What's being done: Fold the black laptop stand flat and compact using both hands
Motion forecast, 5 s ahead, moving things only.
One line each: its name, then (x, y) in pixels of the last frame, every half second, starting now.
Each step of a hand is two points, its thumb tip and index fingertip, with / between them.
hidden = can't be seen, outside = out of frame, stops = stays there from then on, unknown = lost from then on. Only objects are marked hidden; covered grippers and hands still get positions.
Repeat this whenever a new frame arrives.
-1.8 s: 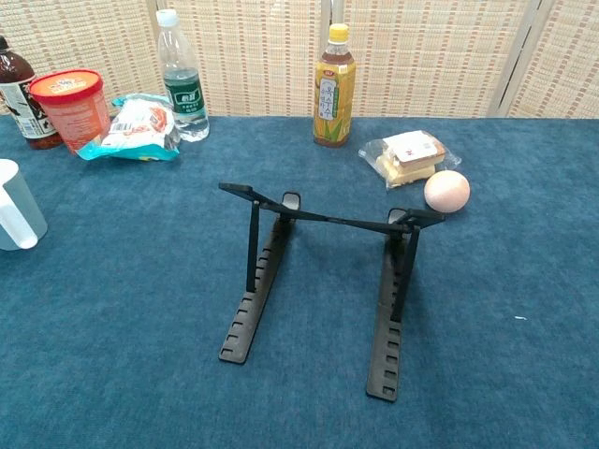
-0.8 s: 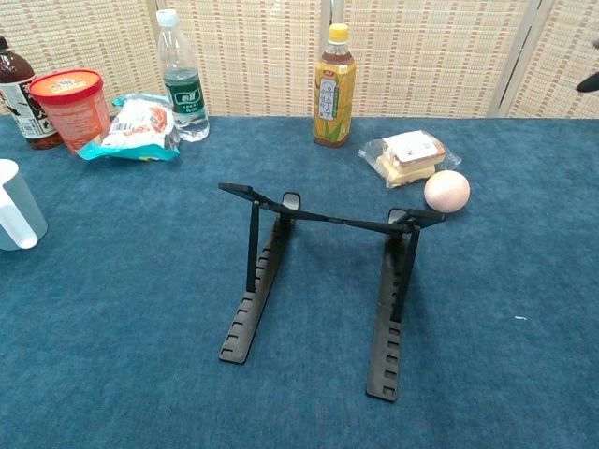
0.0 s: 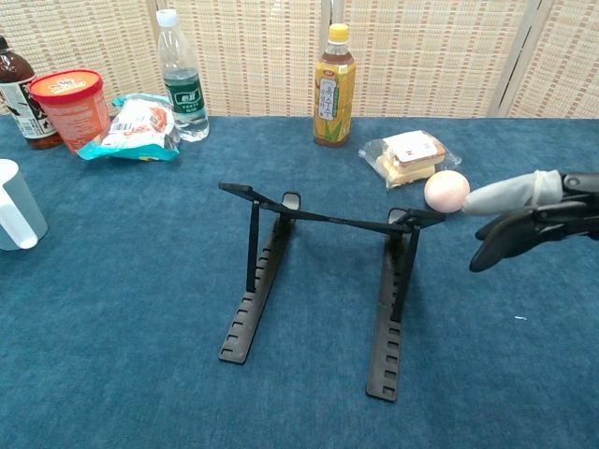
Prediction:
black laptop stand: (330, 279) (330, 279) (329, 273) (334, 235) (338, 216) stops
right robot hand: (597, 335)/(465, 205) (535, 362)/(393, 248) (450, 323)/(342, 228) (392, 222)/(323, 142) (380, 175)/(332, 102) (395, 179)/(339, 102) (418, 220)/(358, 149) (407, 233)/(357, 170) (402, 233)/(355, 171) (378, 210)/(314, 128) (302, 214)/(238, 111)

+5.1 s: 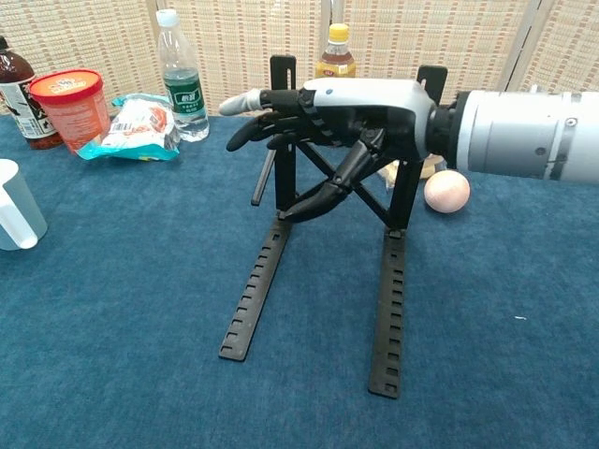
black laptop stand: (339, 213) (339, 213) (339, 213) (339, 213) (339, 213) (339, 213) (339, 213) (336, 224) (329, 263) (324, 291) (324, 291)
right robot hand: (285, 216)/(221, 109) (242, 219)/(195, 124) (241, 232)/(207, 149) (240, 225)/(215, 149) (239, 200)/(200, 109) (391, 93)/(357, 18) (443, 94)/(404, 3) (456, 146)/(381, 45) (510, 153)/(411, 29) (538, 178)/(430, 46) (500, 232)/(398, 124)

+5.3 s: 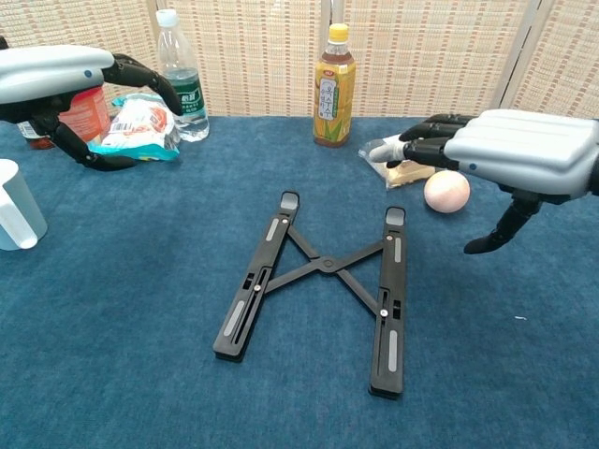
black laptop stand: (324, 291) (324, 291) (308, 288) (281, 283) (270, 281) (270, 281) (270, 281) (270, 281) (270, 281) (267, 280) (261, 280)
left robot hand: (133, 162)/(180, 112) (109, 147)/(153, 94) (106, 150)/(150, 98) (106, 159)/(149, 109) (129, 189)/(175, 129) (155, 220)/(203, 150) (173, 240)/(220, 170) (187, 248)/(231, 177) (195, 250)/(237, 180) (197, 252)/(239, 182) (201, 252)/(243, 182)
right robot hand: (466, 250)/(371, 156) (418, 263)/(335, 184) (392, 267)/(310, 193) (365, 254)/(287, 176) (368, 241)/(286, 149) (375, 247)/(287, 151) (369, 267)/(278, 175) (365, 288)/(272, 205) (361, 292)/(271, 212) (350, 293)/(258, 217) (337, 288)/(245, 211)

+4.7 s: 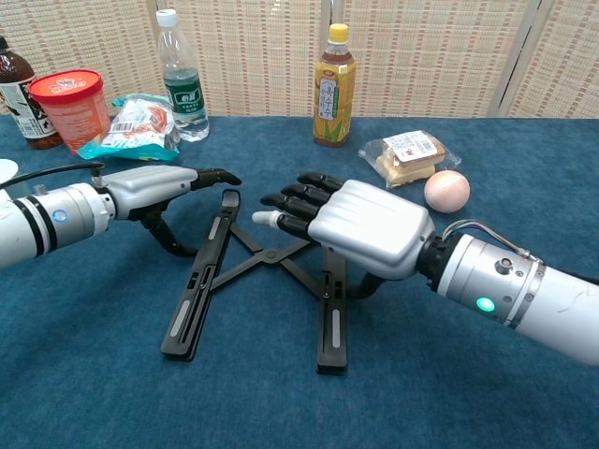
black laptop stand: (265, 280) (260, 280) (257, 281) (255, 283) (256, 284) (256, 284) (256, 284) (256, 284) (255, 285) (249, 285) (250, 283)
left robot hand: (197, 253)/(240, 182) (203, 252)/(246, 181) (209, 252)/(253, 179) (201, 248)/(243, 172) (158, 218)/(194, 142) (130, 203)/(160, 125) (110, 193)/(136, 114) (107, 192)/(131, 113) stops
right robot hand: (346, 293)/(254, 218) (331, 284)/(239, 206) (314, 276)/(223, 195) (309, 278)/(212, 200) (327, 298)/(211, 238) (322, 305)/(200, 269) (317, 311)/(191, 294) (313, 313)/(189, 302) (309, 314)/(188, 304) (293, 315)/(183, 303) (278, 301)/(210, 291)

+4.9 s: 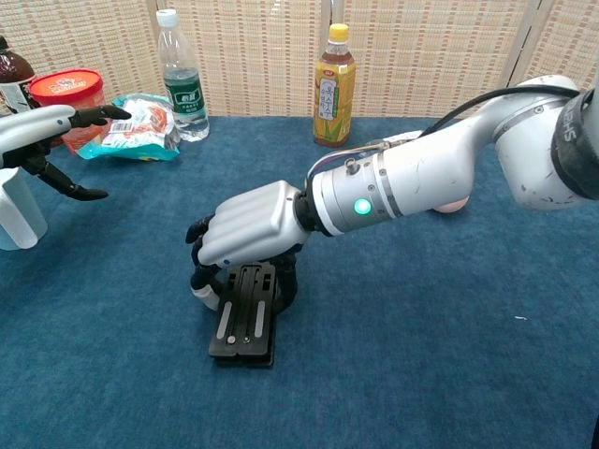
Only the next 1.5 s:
right robot hand: (277, 309)/(215, 306) (282, 268)/(191, 233) (404, 184)/(324, 111) outside

